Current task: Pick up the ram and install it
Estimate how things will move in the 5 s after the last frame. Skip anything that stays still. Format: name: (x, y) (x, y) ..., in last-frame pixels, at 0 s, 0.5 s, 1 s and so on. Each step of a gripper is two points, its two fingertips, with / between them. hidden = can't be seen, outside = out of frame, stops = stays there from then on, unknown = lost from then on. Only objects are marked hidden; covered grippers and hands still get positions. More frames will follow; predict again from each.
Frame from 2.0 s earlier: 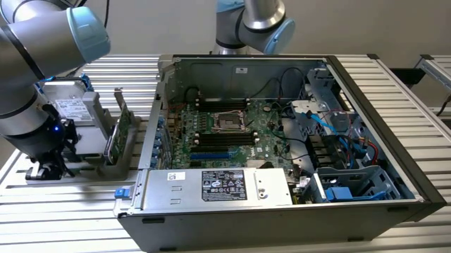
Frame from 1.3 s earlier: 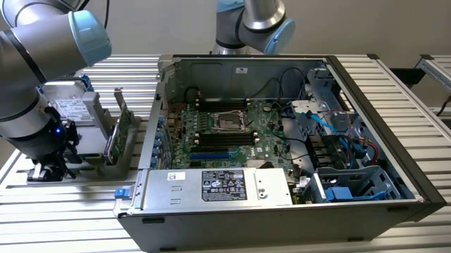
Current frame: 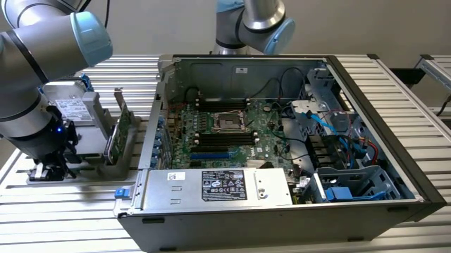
green RAM stick: (58, 169) (58, 169) (58, 168) (58, 168) (58, 168) (58, 168) (58, 167) (58, 167) (57, 165) (54, 163) (50, 160)
gripper: (75, 163)/(69, 177) (74, 165)/(70, 175) (73, 167)/(71, 173) (73, 169)/(72, 171) (72, 169)/(72, 171) (73, 169)/(72, 171) (72, 168)/(71, 170) (71, 167)/(70, 168) (69, 165)/(68, 166) (67, 162)/(66, 164) (64, 158)/(63, 160)

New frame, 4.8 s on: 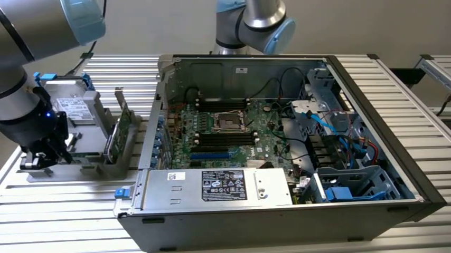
green RAM stick: (51, 162) (49, 157) (48, 152) (50, 147) (53, 141) (56, 135) (59, 128) (64, 120) (69, 112) (76, 102) (86, 96)
gripper: (65, 160)/(65, 162) (61, 155)/(61, 157) (59, 150)/(59, 152) (61, 145)/(60, 147) (64, 140)/(63, 142) (68, 134)/(67, 136) (71, 126)/(70, 127) (75, 117)/(75, 119) (81, 108)/(81, 110) (87, 100)/(87, 101) (95, 93)/(94, 95)

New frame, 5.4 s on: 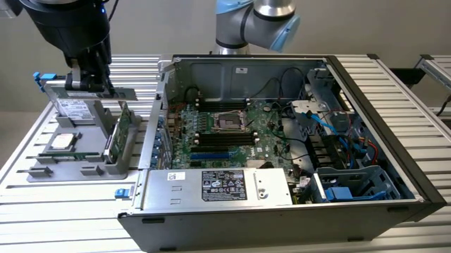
green RAM stick: (95, 93) (105, 94) (114, 94) (122, 94) (131, 94) (139, 94) (148, 93) (159, 93) (170, 93) (181, 92) (191, 92)
gripper: (106, 91)/(105, 93) (118, 91)/(118, 93) (125, 92)/(125, 94) (130, 92)/(130, 94) (138, 92)/(138, 94) (152, 91)/(152, 93) (161, 91)/(161, 93) (174, 91)/(174, 93) (183, 90)/(183, 92) (192, 90)/(193, 92) (202, 89)/(202, 91)

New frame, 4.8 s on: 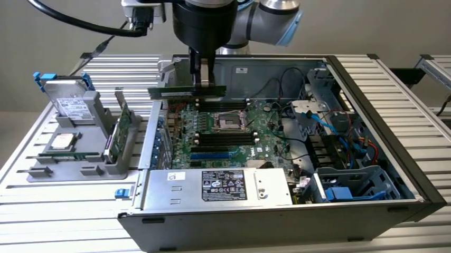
green RAM stick: (187, 92) (197, 91) (207, 90) (217, 90) (227, 89) (231, 88) (231, 86) (231, 85) stops
gripper: (198, 90)/(199, 91) (210, 89)/(210, 91) (222, 90)/(223, 92) (234, 90)/(234, 91) (240, 87)/(240, 88) (241, 86)/(241, 87) (241, 85)/(242, 87) (241, 84)/(241, 86) (240, 82)/(241, 84) stops

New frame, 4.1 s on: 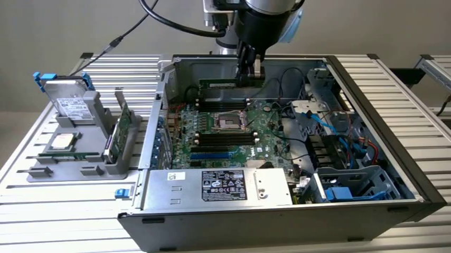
green RAM stick: (232, 84) (232, 83) (231, 83) (231, 82) (231, 82) (229, 85) (227, 88) (226, 91) (224, 94) (224, 97) (224, 99)
gripper: (240, 82)/(240, 83) (240, 80)/(240, 81) (240, 80)/(240, 81) (240, 80)/(240, 81) (240, 80)/(240, 81) (239, 82)/(239, 83) (235, 85)/(236, 86) (234, 89)/(234, 90) (233, 92)/(233, 93) (233, 94)/(233, 96) (233, 97)/(233, 98)

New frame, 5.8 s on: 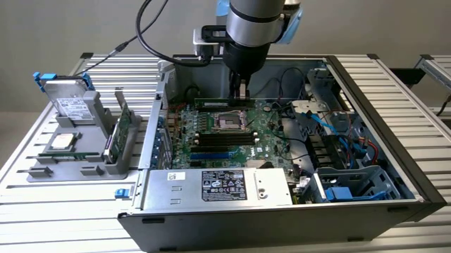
green RAM stick: (225, 103) (226, 107) (227, 110) (228, 113) (228, 117) (229, 120) (229, 122) (229, 125) (229, 127) (228, 130) (228, 132)
gripper: (233, 102)/(233, 103) (233, 105)/(233, 107) (233, 109)/(233, 110) (235, 112)/(236, 113) (236, 115)/(237, 116) (236, 118)/(237, 119) (236, 121)/(236, 122) (236, 124)/(236, 125) (236, 127)/(236, 128) (235, 130)/(236, 131) (235, 131)/(235, 132)

